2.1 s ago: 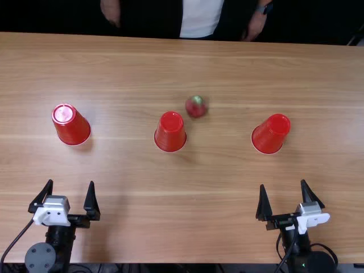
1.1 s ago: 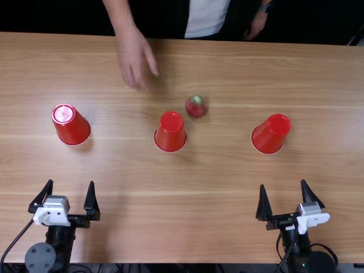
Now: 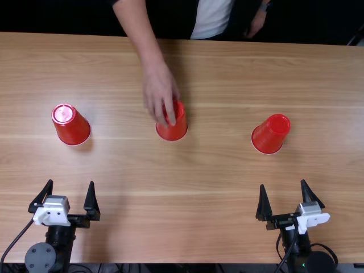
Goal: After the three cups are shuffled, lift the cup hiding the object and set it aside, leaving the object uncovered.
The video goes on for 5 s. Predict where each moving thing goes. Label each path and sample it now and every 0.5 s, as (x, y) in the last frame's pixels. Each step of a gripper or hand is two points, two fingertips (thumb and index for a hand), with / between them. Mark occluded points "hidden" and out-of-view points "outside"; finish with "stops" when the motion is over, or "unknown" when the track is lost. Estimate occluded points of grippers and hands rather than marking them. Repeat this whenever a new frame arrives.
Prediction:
red plastic cup: (171, 121) (170, 127) (167, 130) (133, 121) (83, 126) (80, 124) (83, 121) (85, 118) (175, 121) (264, 124) (267, 127)
red plastic cup: (71, 125) (71, 125) (76, 130) (123, 150) (174, 131) stops
red plastic cup: (271, 134) (271, 134) (271, 134) (271, 134) (271, 134) (271, 134) (268, 140) (265, 147) (174, 133) (82, 120) (76, 122)
hand on the left: (178, 100)/(173, 125) (124, 94)/(117, 118) (81, 95)/(74, 117) (125, 124)/(124, 139) (180, 108)/(178, 120) (179, 101)/(174, 110) (137, 92)/(132, 107) (91, 83)/(87, 104) (182, 93)/(179, 109) (274, 102)/(274, 111) (228, 63)/(235, 69)
hand on the right: (245, 35)/(248, 38) (208, 63)/(208, 74) (173, 88)/(170, 106) (136, 94)/(129, 109) (89, 88)/(75, 107) (91, 75)/(78, 90) (169, 88)/(166, 109) (254, 103)/(260, 132) (172, 88)/(171, 120) (85, 73)/(75, 106) (116, 65)/(105, 86)

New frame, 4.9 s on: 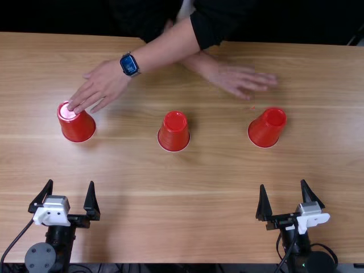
hand on the left: (264, 76)/(276, 82) (127, 29)/(122, 31) (111, 29)/(105, 32) (126, 32)/(121, 35) (131, 31)/(126, 34) (131, 30)/(126, 33) (131, 31)/(125, 34) (131, 32)/(126, 36) (133, 33)/(128, 37) stops
hand on the right: (84, 77)/(69, 103) (202, 34)/(205, 39) (236, 34)/(240, 36) (245, 35)/(248, 37) (245, 35)/(249, 37) (245, 34)/(249, 37) (245, 35)/(249, 38) stops
robot's left gripper: (54, 180)/(92, 181) (54, 180)/(92, 181) (54, 180)/(92, 182) (54, 180)/(93, 182) (36, 164)/(80, 164) (14, 146)/(64, 142) (22, 155)/(71, 151) (29, 150)/(77, 147) (36, 148)/(83, 147) (40, 147)/(87, 147) (47, 145)/(92, 145)
robot's right gripper: (262, 184)/(301, 179) (262, 184)/(301, 179) (262, 184)/(301, 179) (275, 180)/(316, 181) (303, 172)/(351, 177) (307, 150)/(355, 155) (290, 139)/(334, 140) (275, 146)/(316, 144) (268, 125)/(307, 123) (259, 114)/(294, 113) (254, 113)/(286, 112)

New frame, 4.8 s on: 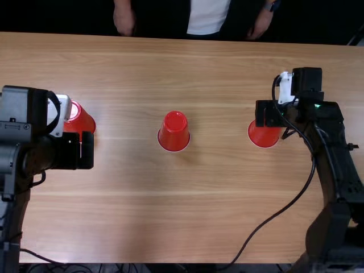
red plastic cup: (267, 127) (267, 127) (266, 128) (271, 120) (295, 130) (315, 147) (312, 158) (308, 168) (307, 173) stops
hand on the left: (134, 33)/(129, 36) (134, 33)/(129, 36) (134, 32)/(129, 36) (134, 32)/(129, 36) (134, 32)/(129, 36) (134, 32)/(129, 36) (137, 33)/(132, 36) (139, 33)/(135, 36) (140, 31)/(136, 34) (140, 27)/(135, 30) (139, 23)/(134, 27)
hand on the right: (247, 37)/(251, 39) (247, 37)/(250, 39) (247, 36)/(250, 38) (247, 36)/(250, 38) (247, 36)/(251, 38) (248, 36)/(251, 38) (250, 36)/(253, 38) (251, 35)/(254, 38) (252, 34)/(255, 36) (252, 32)/(256, 34) (252, 29)/(256, 32)
robot's left gripper: (46, 145)/(91, 146) (47, 145)/(92, 145) (47, 145)/(92, 145) (47, 145)/(92, 145) (47, 145)/(92, 145) (47, 145)/(92, 146) (46, 148)/(92, 149) (45, 149)/(91, 150) (45, 166)/(90, 166) (45, 183)/(90, 183) (40, 203)/(85, 202)
robot's right gripper: (256, 110)/(289, 109) (253, 116)/(285, 115) (257, 116)/(280, 116) (263, 113)/(283, 113) (300, 108)/(323, 111) (310, 142)/(331, 148) (305, 158)/(326, 165) (301, 156)/(330, 166) (280, 133)/(317, 136) (249, 149)/(287, 148) (255, 171)/(295, 168)

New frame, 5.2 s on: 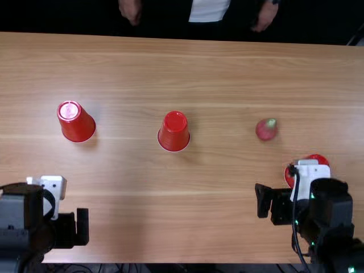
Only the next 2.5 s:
hand on the left: (139, 22)/(134, 25) (137, 22)/(132, 25) (139, 28)/(135, 32) (144, 33)/(139, 37) stops
robot's left gripper: (43, 213)/(87, 212) (52, 226)/(92, 224) (46, 215)/(85, 211) (46, 181)/(86, 182) (52, 180)/(90, 181) (53, 180)/(92, 182)
robot's right gripper: (256, 185)/(295, 181) (262, 203)/(300, 202) (270, 207)/(309, 208) (283, 182)/(327, 181) (270, 180)/(308, 180) (270, 180)/(308, 180)

